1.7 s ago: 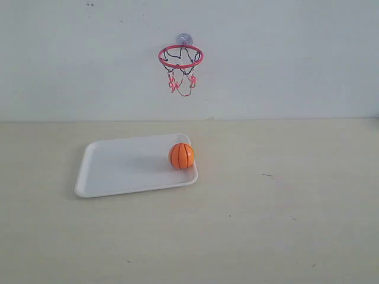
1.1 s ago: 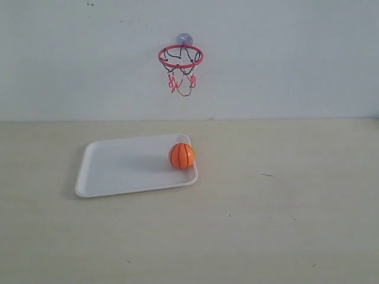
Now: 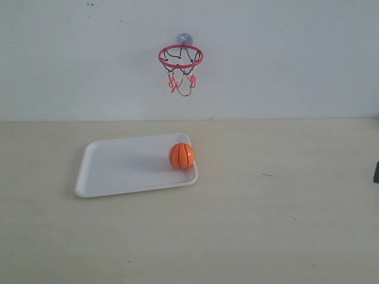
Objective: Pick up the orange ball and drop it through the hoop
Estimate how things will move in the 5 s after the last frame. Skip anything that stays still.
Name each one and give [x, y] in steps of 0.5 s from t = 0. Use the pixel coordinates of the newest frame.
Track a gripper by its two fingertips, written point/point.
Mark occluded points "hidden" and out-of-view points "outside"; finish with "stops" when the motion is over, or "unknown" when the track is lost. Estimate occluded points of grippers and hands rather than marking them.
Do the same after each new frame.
small orange basketball: [181, 156] [181, 156] [181, 156] [181, 156] [181, 156] [181, 156] [181, 156] [176, 114] [191, 51] [187, 35] [185, 36]
robot's right gripper: outside [322, 218]/[322, 218] [260, 168]/[280, 168] [176, 140]/[209, 139] [168, 143]/[196, 140] [163, 155]/[191, 147] [169, 159]/[190, 153] [164, 116]/[186, 112] [185, 34]/[209, 41] [176, 29]/[198, 36] [176, 28]/[198, 34]

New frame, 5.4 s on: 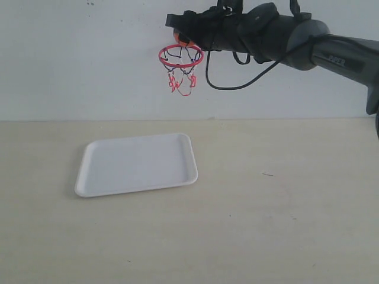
small orange basketball: [185, 36] [185, 36] [185, 36] [175, 101] [153, 147] [161, 149] [170, 141] [164, 139] [167, 139] stops
robot's right gripper: [176, 28]/[198, 34] [175, 28]/[198, 34] [174, 27]/[200, 34] [172, 27]/[201, 34] [194, 34]/[203, 37] [224, 65]/[224, 65] [261, 157]/[261, 157] [268, 257]/[268, 257] [268, 254]/[268, 254] [306, 153]/[306, 153] [372, 99]/[372, 99]

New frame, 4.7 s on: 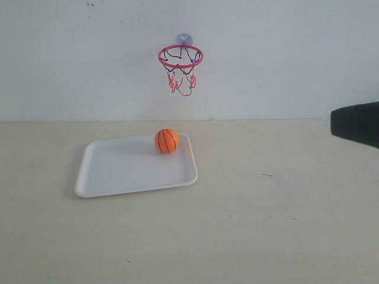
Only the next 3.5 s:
robot's right gripper: [337, 118]/[337, 118] outside outside outside outside outside stops

